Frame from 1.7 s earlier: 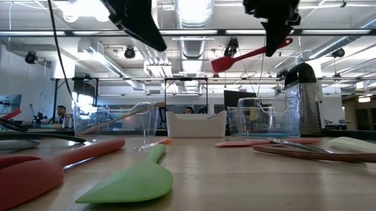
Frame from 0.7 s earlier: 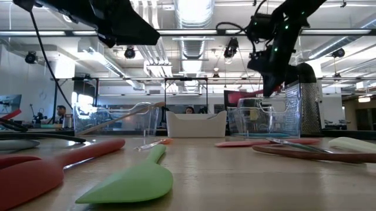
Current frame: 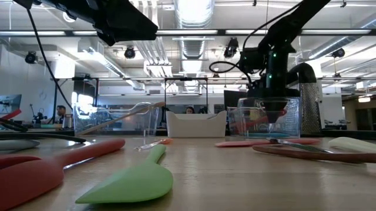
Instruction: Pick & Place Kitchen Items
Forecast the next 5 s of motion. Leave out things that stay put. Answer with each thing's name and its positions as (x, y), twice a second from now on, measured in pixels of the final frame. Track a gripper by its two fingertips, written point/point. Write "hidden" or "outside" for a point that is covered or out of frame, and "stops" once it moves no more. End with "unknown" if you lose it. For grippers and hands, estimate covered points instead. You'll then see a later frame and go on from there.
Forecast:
small red spatula: (258, 122) (258, 125) (258, 128) (258, 131) stops
robot's left gripper: (156, 36)/(157, 28) (156, 35)/(157, 28) (156, 36)/(157, 28) (155, 36)/(157, 29) (155, 37)/(157, 29) (155, 37)/(157, 28) (155, 38)/(156, 30) (138, 51)/(138, 46) (130, 49)/(131, 47) (116, 55)/(116, 50) (90, 36)/(91, 32)
robot's right gripper: (272, 123)/(273, 123) (272, 128)/(274, 127) (267, 116)/(271, 116) (255, 74)/(256, 75) (248, 47)/(249, 49) (241, 9)/(241, 11) outside outside (276, 0)/(276, 2) (274, 6)/(274, 7) (275, 10)/(275, 11)

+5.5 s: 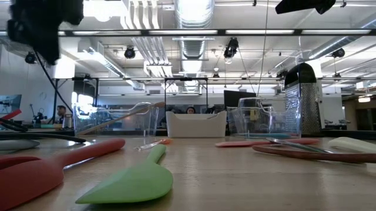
black serving spoon: (34, 137) (34, 137) (34, 137) (34, 137) (34, 137) (41, 126) (68, 92) (101, 54) (132, 25) (135, 20) (166, 18)
robot's left gripper: (52, 64)/(56, 58) outside outside outside outside outside (65, 72)/(67, 69) (108, 30)/(111, 28) outside outside outside
robot's right gripper: (276, 11)/(276, 12) (276, 12)/(276, 12) (277, 12)/(277, 13) (277, 12)/(277, 13) (277, 16)/(277, 17) (278, 21)/(278, 21) (278, 20)/(278, 21) (275, 20)/(275, 21) (264, 9)/(264, 10) outside outside

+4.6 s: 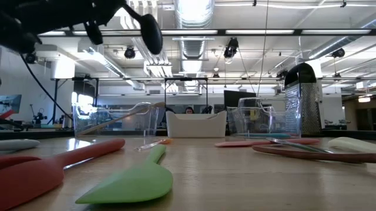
black serving spoon: (141, 21) (173, 17) (196, 12) (202, 8) (205, 5) (224, 6) (239, 19) (235, 38) (230, 40) stops
robot's left gripper: outside outside outside outside outside outside outside (175, 27)/(179, 19) (181, 49)/(184, 56) (191, 49)/(192, 57) (189, 54)/(189, 54)
robot's right gripper: outside outside outside (182, 6)/(188, 8) (190, 9)/(190, 9) (217, 12)/(217, 12) (253, 30)/(253, 30) (246, 49)/(246, 48) (244, 50)/(244, 50) stops

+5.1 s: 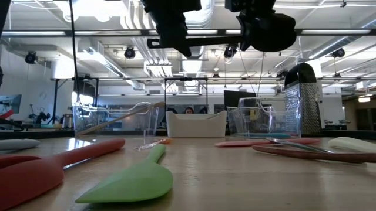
black serving spoon: (227, 39) (220, 33) (196, 47) (173, 51) (147, 65) (137, 88) (133, 103) (131, 108) (124, 116) stops
robot's left gripper: (189, 54)/(189, 55) (189, 54)/(190, 54) (173, 62)/(173, 62) (152, 71)/(152, 71) (123, 83)/(123, 83) (119, 101)/(119, 101) (115, 117)/(115, 118) (113, 121)/(114, 122) (111, 119)/(112, 121) (110, 96)/(112, 98) (123, 65)/(125, 64)
robot's right gripper: (243, 50)/(242, 50) (230, 28)/(229, 27) outside outside (266, 5)/(267, 7) (262, 4)/(263, 5) stops

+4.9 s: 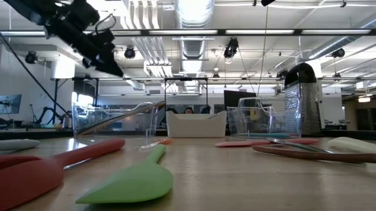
robot's left gripper: (120, 73)/(123, 73) (131, 40)/(131, 37) (131, 30)/(131, 26) (135, 68)/(135, 65) (136, 77)/(136, 77) (136, 78)/(137, 78) (131, 87)/(133, 87) (130, 89)/(132, 89) (135, 81)/(134, 79) (148, 95)/(153, 90) (164, 116)/(172, 114)
robot's right gripper: (263, 4)/(263, 5) (261, 3)/(261, 4) (259, 1)/(260, 3) (267, 10)/(268, 12) (282, 29)/(282, 30) (277, 32)/(278, 35) (256, 25)/(256, 28) (219, 37)/(220, 40) (247, 70)/(247, 70) (278, 60)/(279, 60) (291, 55)/(292, 56)

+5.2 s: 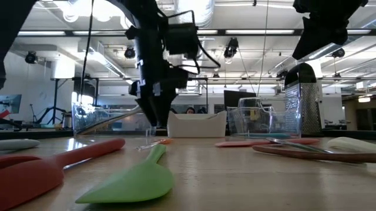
orange spatula with clear handle: (154, 144) (154, 144) (153, 144) (148, 143) (141, 140) (137, 134) (154, 128) (178, 97) (196, 46) (197, 38) (198, 29)
large red silicone spoon: (47, 167) (47, 167) (47, 167) (47, 167) (43, 167) (36, 167) stops
robot's left gripper: (154, 126)/(163, 128) (161, 135)/(168, 137) (160, 143)/(168, 145) (160, 144)/(169, 147) (157, 152)/(161, 154) (161, 150)/(163, 151) (187, 128)/(188, 128) (205, 84)/(206, 83) (201, 20)/(201, 18) outside outside
robot's right gripper: (294, 58)/(295, 59) (293, 59)/(294, 60) (292, 58)/(293, 59) (291, 58)/(293, 59) (291, 57)/(293, 59) (291, 57)/(293, 58) (287, 54)/(288, 55) (281, 54)/(282, 55) (247, 27)/(248, 29) (223, 15)/(226, 21) (200, 16)/(206, 26)

